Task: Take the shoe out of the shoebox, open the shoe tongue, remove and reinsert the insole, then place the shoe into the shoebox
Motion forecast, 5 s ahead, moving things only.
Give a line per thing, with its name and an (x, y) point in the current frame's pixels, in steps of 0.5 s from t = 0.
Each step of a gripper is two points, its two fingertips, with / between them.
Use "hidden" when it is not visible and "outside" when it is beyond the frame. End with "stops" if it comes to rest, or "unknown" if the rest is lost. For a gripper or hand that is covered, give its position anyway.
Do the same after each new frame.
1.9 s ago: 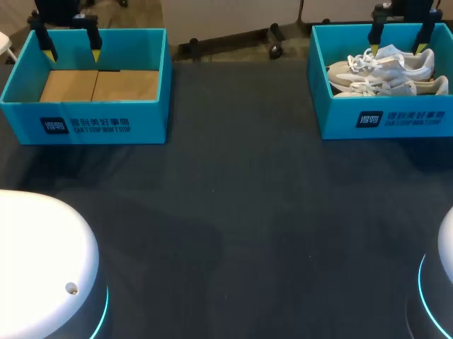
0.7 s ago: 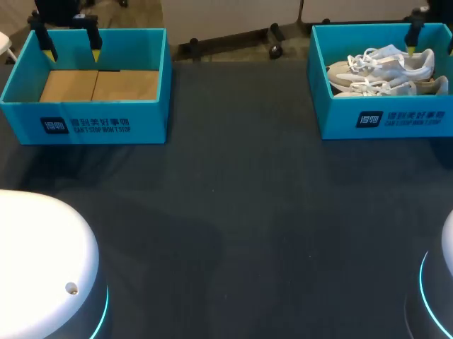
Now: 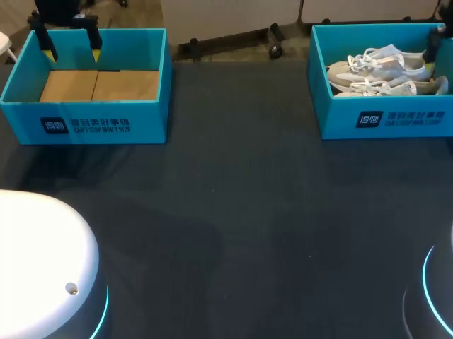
white sneaker: (388, 97) (388, 97) (388, 97) (388, 97) (388, 97) (388, 97) (388, 97) (390, 91) (393, 82) (396, 73) (401, 56)
robot's right gripper: (430, 72)/outside (432, 79)/outside (435, 84)/outside (431, 91)/outside (429, 97)/(452, 95) (426, 103)/(452, 101) (429, 105)/(446, 104) (437, 98)/(445, 98) (444, 85)/(452, 85) (451, 72)/outside outside

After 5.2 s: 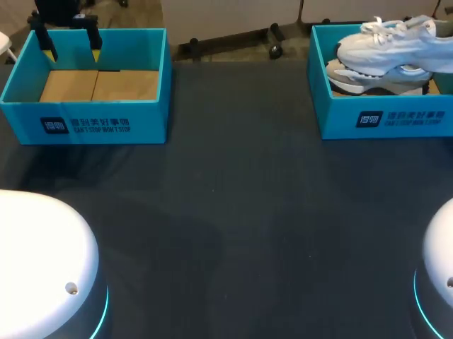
white sneaker: (403, 49) (386, 44) (354, 78) (348, 89) (324, 115) (299, 140) (277, 165) (257, 193) (243, 217) (236, 224) (230, 231)
robot's right gripper: outside (452, 45)/outside (419, 80)/(429, 79) (416, 89)/(427, 88) (381, 117)/(390, 117) (352, 161)/(361, 160) (352, 162)/(361, 161) (319, 192)/(328, 190) (305, 220)/(313, 218) (297, 230)/(305, 228) (290, 232)/(298, 230)

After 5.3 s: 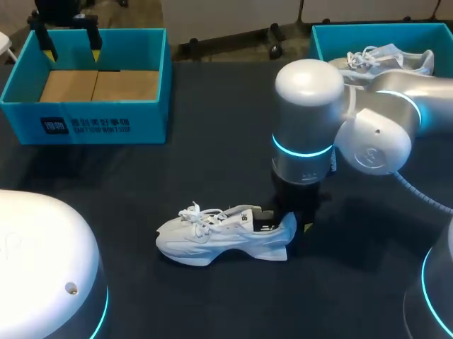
robot's right gripper: (284, 233)/(301, 230) (269, 218)/(306, 213) (295, 202)/(323, 188) (300, 201)/(316, 185) (310, 203)/(319, 179) (321, 216)/(324, 188) (319, 220)/(323, 188) (322, 223)/(325, 191) (319, 228)/(321, 198) (307, 241)/(308, 209) (295, 245)/(297, 213)

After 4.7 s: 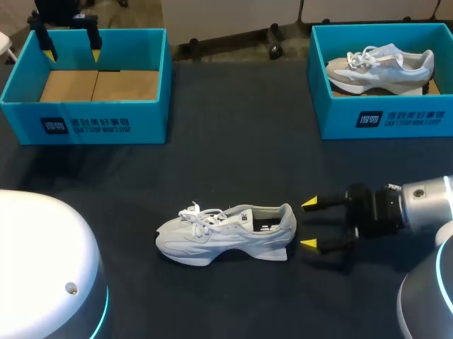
robot's left gripper: (58, 59)/(95, 59) (58, 59)/(95, 59) (58, 59)/(95, 59) (58, 59)/(95, 59) (58, 59)/(95, 59) (58, 59)/(95, 59) (58, 59)/(95, 59) (66, 66)/(103, 65) (98, 90)/(138, 88) (138, 120)/(179, 121) (141, 120)/(181, 122)
robot's right gripper: (302, 243)/(303, 211) (291, 246)/(292, 214) (284, 246)/(284, 215) (278, 249)/(279, 217) (272, 250)/(272, 218) (268, 251)/(268, 219) stops

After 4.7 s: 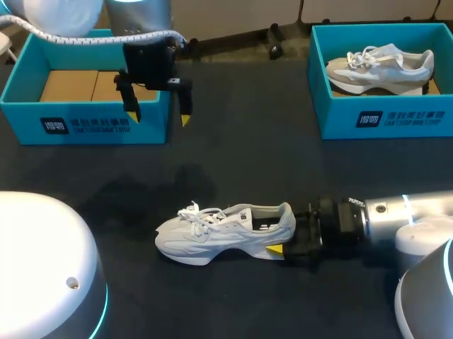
robot's left gripper: (141, 120)/(181, 122) (144, 124)/(185, 125) (165, 142)/(208, 143) (185, 170)/(227, 174) (207, 187)/(248, 194) (212, 196)/(253, 204) (214, 205)/(254, 214) (216, 211)/(253, 222) (208, 212)/(245, 225) (216, 212)/(236, 218) (215, 210)/(222, 211)

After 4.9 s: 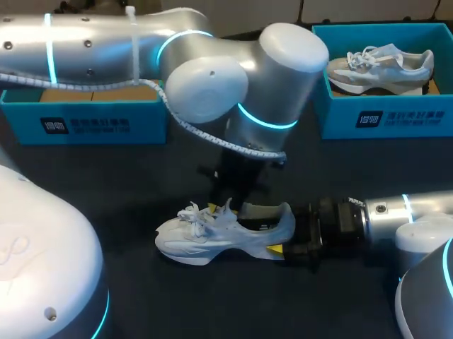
robot's left gripper: (213, 211)/(225, 214) (207, 204)/(209, 204) (179, 210)/(181, 210) (162, 218)/(173, 217) (146, 226)/(164, 223) (144, 194)/(161, 194) (174, 166)/(176, 167) (189, 162)/(189, 162) (221, 176)/(221, 177) (229, 181)/(229, 182) (239, 203)/(239, 203)

